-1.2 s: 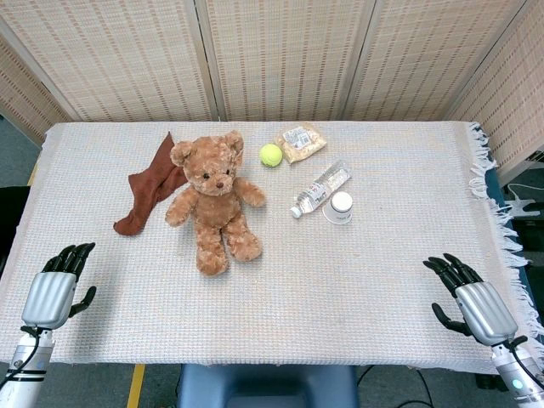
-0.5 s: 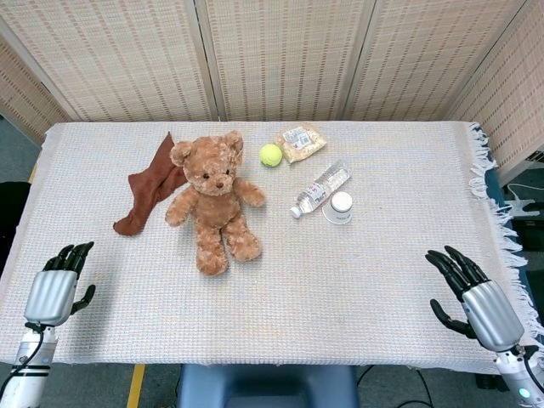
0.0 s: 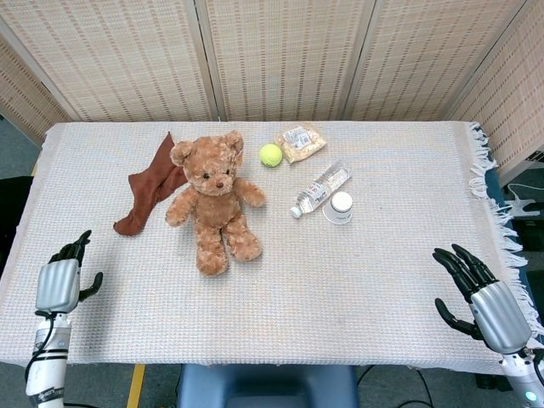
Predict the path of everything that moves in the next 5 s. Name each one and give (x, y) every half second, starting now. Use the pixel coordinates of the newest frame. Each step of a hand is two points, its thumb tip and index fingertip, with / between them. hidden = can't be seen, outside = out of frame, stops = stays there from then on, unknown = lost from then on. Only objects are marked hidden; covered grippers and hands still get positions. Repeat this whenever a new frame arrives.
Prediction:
left robot hand: (100, 274)/(90, 231) (136, 251)/(120, 214) (150, 231)/(136, 200) (160, 225)/(147, 198) (166, 228)/(154, 201) (173, 229)/(159, 203) (178, 228)/(166, 205) (179, 228)/(168, 209) stops
right robot hand: (438, 300)/(434, 255) (436, 302)/(431, 257) (435, 305)/(429, 258) (436, 305)/(429, 258) (435, 305)/(429, 258) (433, 305)/(426, 259) (432, 306)/(424, 260) stops

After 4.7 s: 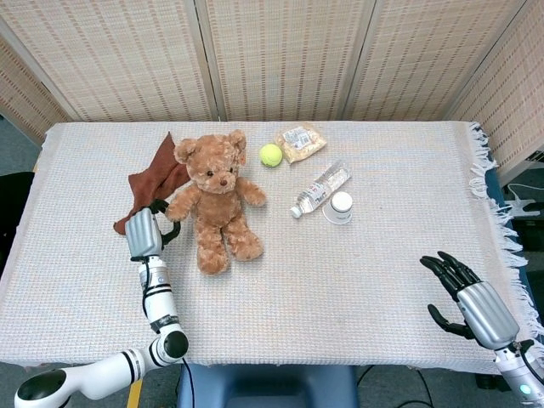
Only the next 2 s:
left robot hand: (177, 222)/(168, 205) (178, 229)/(168, 212) (178, 227)/(168, 210) (173, 230)/(159, 190) (118, 273)/(124, 230)

